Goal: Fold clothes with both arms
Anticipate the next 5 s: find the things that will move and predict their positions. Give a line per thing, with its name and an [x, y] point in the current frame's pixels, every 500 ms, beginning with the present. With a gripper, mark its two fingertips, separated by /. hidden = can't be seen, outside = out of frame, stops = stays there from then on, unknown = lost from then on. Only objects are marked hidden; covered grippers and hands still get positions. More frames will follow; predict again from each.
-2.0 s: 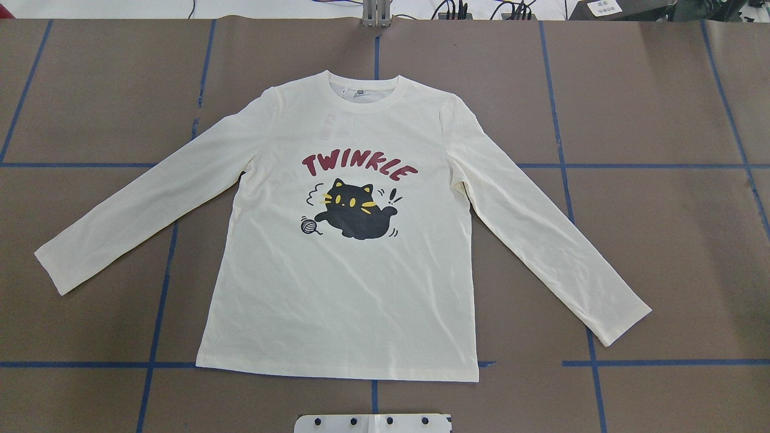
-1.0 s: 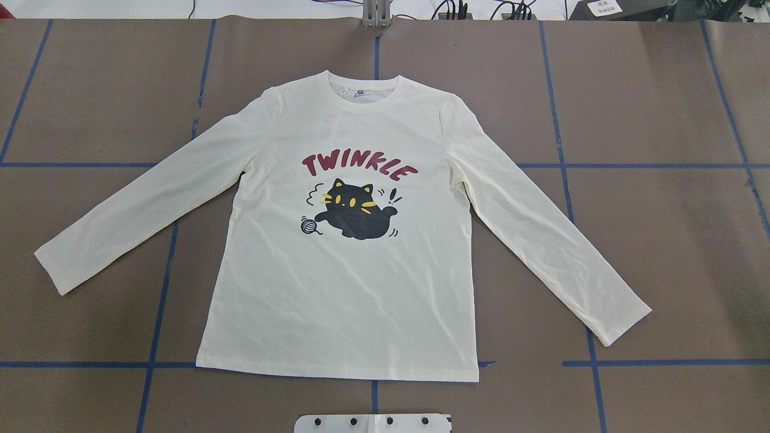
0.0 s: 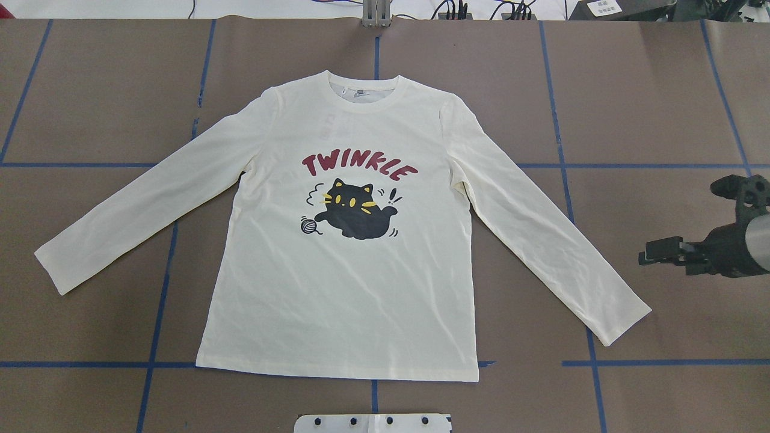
robot's right gripper: [632, 266]/[676, 275] [601, 301]/[647, 310] [602, 314]/[649, 323] [607, 317]/[647, 324] [613, 319]/[633, 323] [617, 313]/[618, 313] [619, 311]/[623, 312] [609, 314]/[650, 322] [607, 316]/[654, 326] [614, 319]/[642, 325] [626, 322]/[627, 322]

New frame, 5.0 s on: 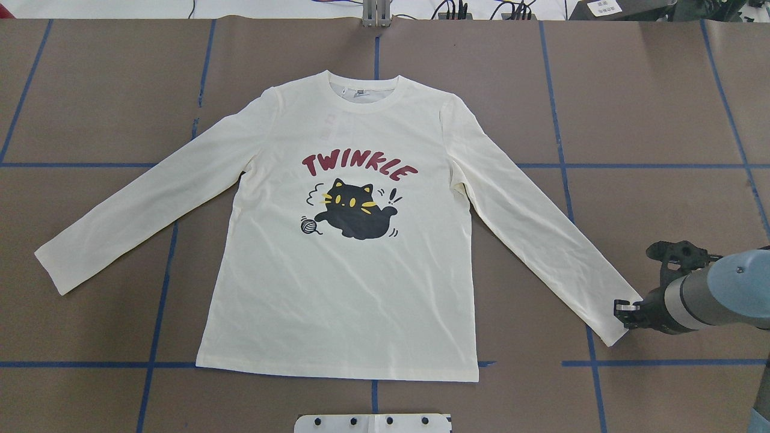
white long-sleeve cat shirt: [345, 229] [345, 229] [345, 229] [346, 230] [346, 232] [345, 231] [340, 230] [332, 229] [324, 229] [316, 229] [316, 229]
robot's right gripper: [626, 322]/[627, 322] [614, 320]/[640, 325] [607, 317]/[655, 327] [609, 318]/[653, 328] [623, 323]/[631, 324] [616, 310]/[618, 311] [558, 259]/[560, 259] [477, 176]/[478, 177] [381, 106]/[382, 106] [301, 82]/[303, 83] [256, 111]/[258, 112]

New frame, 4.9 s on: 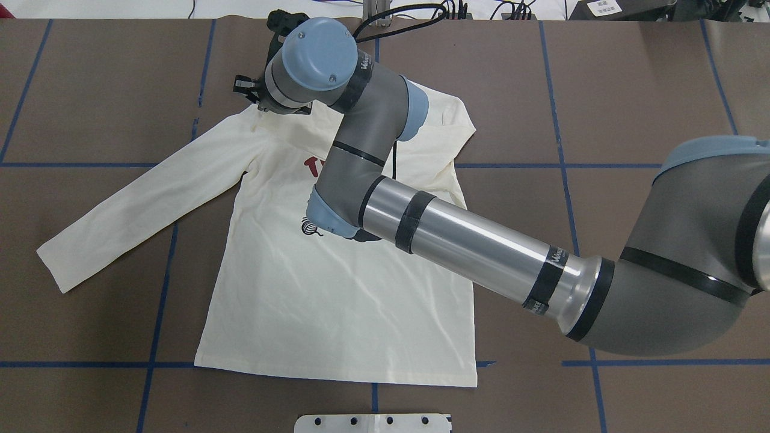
robot's left gripper: outside outside outside outside/[20, 141] [12, 198]/[55, 185] [36, 250]/[80, 233] [31, 271]/[77, 255] [31, 277]/[77, 262] [29, 279]/[76, 264] [45, 275]/[73, 266] [60, 271]/[64, 270]
robot's right gripper: [262, 106]/[264, 107] [250, 116]/[263, 119] [225, 110]/[269, 122] [291, 111]/[337, 122] [414, 122]/[461, 126] [498, 132]/[544, 133] [511, 137]/[556, 139] stops

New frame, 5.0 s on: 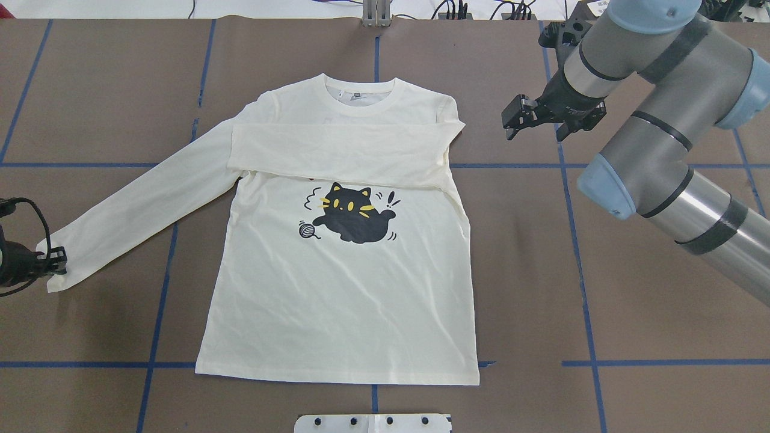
white long-sleeve cat shirt: [315, 232] [321, 231] [328, 230] [335, 231] [341, 233] stops
robot's left gripper: [61, 271]/[64, 269] [84, 257]/[85, 257] [145, 203]/[146, 202] [235, 117]/[236, 116] [343, 88]/[345, 88] [388, 112]/[389, 111] [416, 124]/[417, 124] [430, 153]/[450, 146] [406, 158]/[448, 145] [334, 167]/[378, 160] [238, 195]/[284, 194]
robot's right gripper: [509, 136]/[555, 137] [514, 139]/[560, 140] [558, 168]/[605, 169] [601, 184]/[649, 187] [614, 184]/[661, 187] [614, 184]/[661, 187] [614, 184]/[662, 187] [613, 184]/[661, 187] [607, 183]/[655, 186] [561, 202]/[609, 207] [503, 247]/[551, 257]

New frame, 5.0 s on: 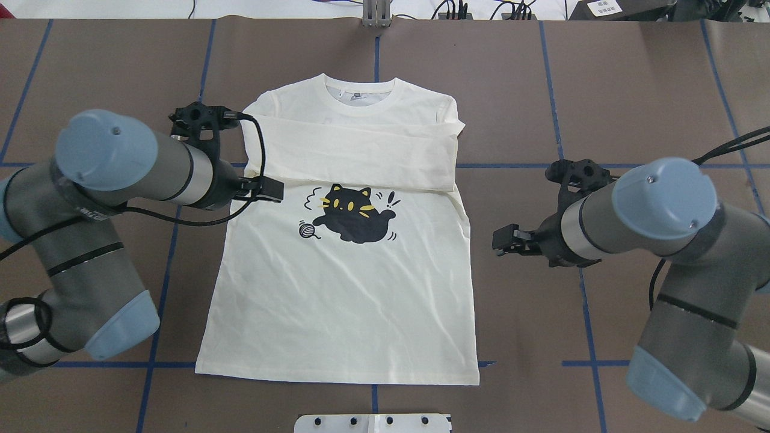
robot's left gripper: [234, 196]/[280, 196] [194, 209]/[241, 212] [192, 210]/[239, 213] [191, 210]/[238, 213] [189, 211]/[236, 214] [190, 212]/[237, 215] [190, 213]/[237, 215] [191, 214]/[238, 217] [192, 215]/[239, 217] [185, 223]/[231, 222] [178, 292]/[225, 278]
robot's right gripper: [500, 251]/[548, 261] [462, 323]/[510, 333] [456, 367]/[504, 376] [456, 378]/[502, 385] [456, 368]/[496, 375] [459, 365]/[497, 371] [453, 367]/[491, 373] [454, 368]/[487, 374] [467, 372]/[473, 373] [467, 368]/[469, 368] [463, 354]/[465, 354]

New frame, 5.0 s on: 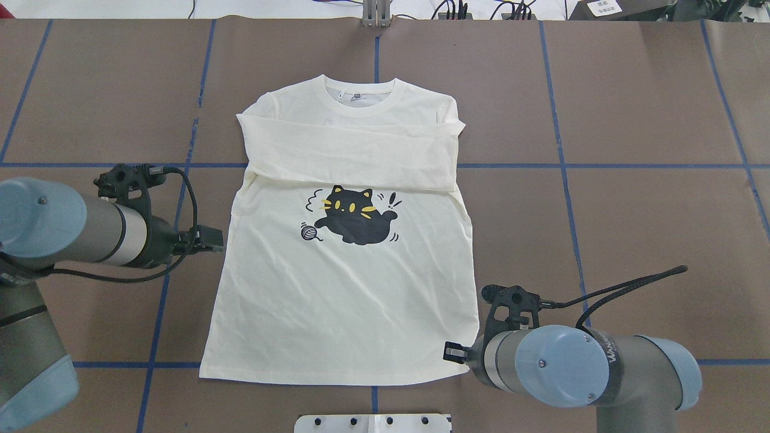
white long-sleeve cat shirt: [345, 237] [346, 236] [346, 236] [346, 236] [346, 236] [344, 237] [345, 239] [350, 259] [361, 285] [359, 282] [358, 250]
robot's left gripper: [180, 297]/[226, 283] [191, 354]/[236, 337] [185, 366]/[229, 349] [187, 371]/[227, 357] [199, 368]/[219, 361] [207, 366]/[213, 364] [211, 370]/[213, 370] [223, 406]/[226, 405] outside [229, 420]/[232, 419] [225, 329]/[228, 328]
robot's right gripper: [463, 353]/[465, 354] [462, 351]/[464, 351] [463, 349]/[464, 350] [463, 347]/[465, 348] [464, 345]/[465, 345] [464, 345]/[466, 346] [471, 344]/[472, 345] [500, 367]/[501, 367] [518, 410]/[520, 411] [505, 371]/[507, 372] [476, 287]/[477, 287]

